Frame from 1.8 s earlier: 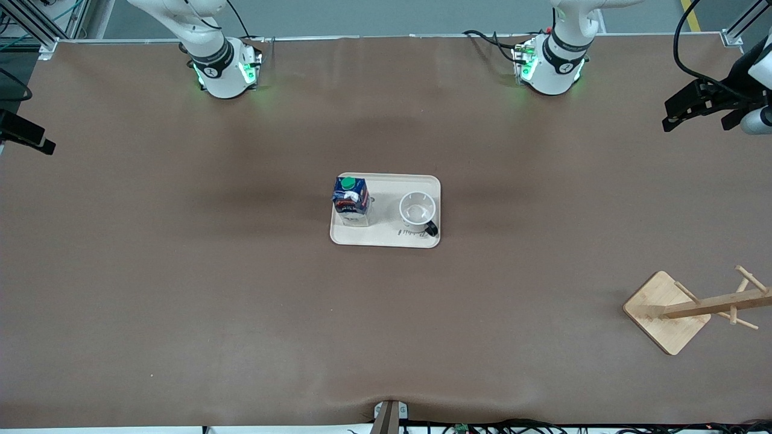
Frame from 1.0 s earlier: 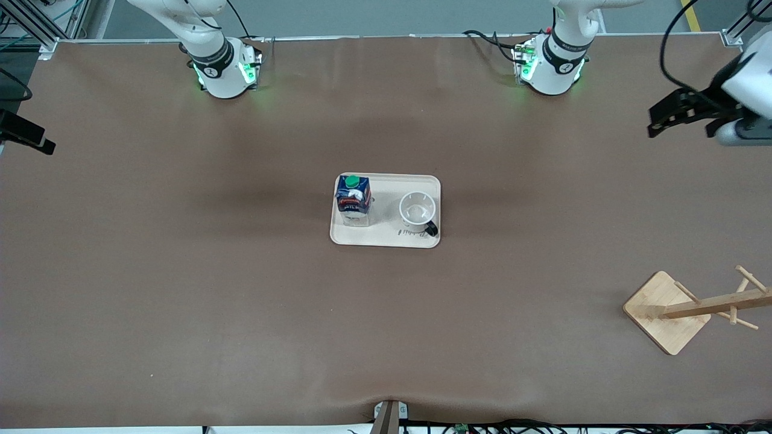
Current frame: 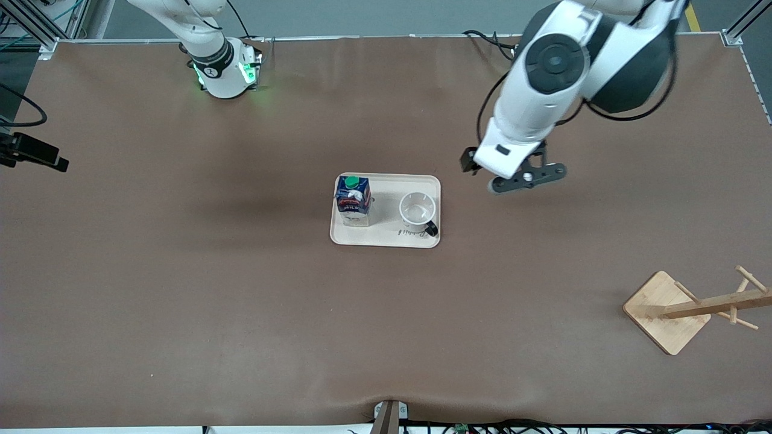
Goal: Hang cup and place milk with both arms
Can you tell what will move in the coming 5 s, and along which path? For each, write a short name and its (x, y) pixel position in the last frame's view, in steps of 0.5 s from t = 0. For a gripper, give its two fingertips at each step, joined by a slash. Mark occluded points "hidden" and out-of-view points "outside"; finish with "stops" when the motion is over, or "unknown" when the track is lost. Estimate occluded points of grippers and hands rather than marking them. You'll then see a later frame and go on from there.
white smiley mug: (417, 212) (417, 212) (417, 212) (417, 213) (430, 220) (475, 228) (541, 239) (601, 251) (642, 249) (679, 245) (701, 235)
robot's left gripper: (475, 169)/(516, 160) (422, 185)/(456, 174) (412, 205)/(440, 194) (423, 205)/(433, 200) (437, 217)/(439, 216) (496, 219)/(499, 219) (569, 234)/(572, 233) (629, 246)/(632, 246) (677, 249)/(681, 250) (714, 247)/(717, 247) (729, 235)/(733, 236)
robot's right gripper: (17, 162)/(65, 167) (45, 180)/(89, 183) (69, 179)/(112, 181) (86, 177)/(126, 178) (100, 194)/(137, 195) (145, 185)/(181, 188) (255, 166)/(294, 176) (316, 166)/(353, 172) (334, 174)/(369, 180) (334, 180)/(369, 186) (340, 183)/(371, 189)

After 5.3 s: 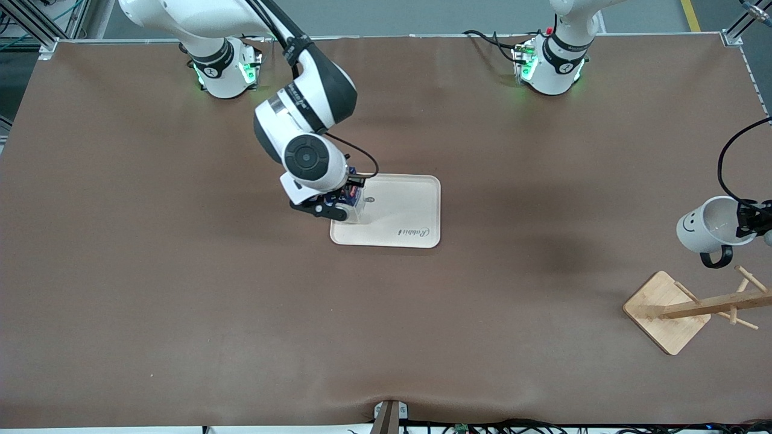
white smiley mug: (712, 228) (719, 236) (728, 242) (736, 249) (729, 266) (725, 278) stops
blue milk carton: (346, 199) (308, 209) (200, 207) (149, 210) (154, 220) (160, 214) stops
robot's left gripper: (741, 232)/(745, 233) (749, 240)/(753, 241) (759, 247)/(762, 248) (768, 252)/(771, 253) (766, 257)/outside (750, 254)/outside (746, 243)/outside (728, 236)/outside (693, 230)/(739, 228) (693, 222)/(744, 220) (676, 190)/(731, 189)
robot's right gripper: (327, 174)/(352, 181) (293, 187)/(315, 197) (174, 187)/(199, 196) (115, 192)/(141, 198) (122, 203)/(146, 207) (133, 195)/(153, 199) (124, 194)/(158, 199) (90, 213)/(131, 218) (51, 223)/(100, 227) (29, 178)/(77, 184) (35, 154)/(83, 155)

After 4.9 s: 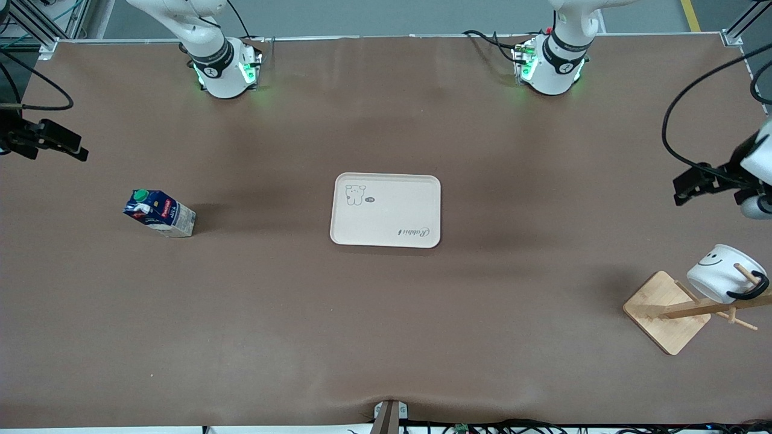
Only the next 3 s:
robot's left gripper: (681, 200)/(736, 199) (676, 163)/(732, 162) (670, 144)/(726, 143) (659, 141)/(712, 141) (648, 139)/(702, 141) (648, 139)/(701, 141) (644, 142)/(697, 144)

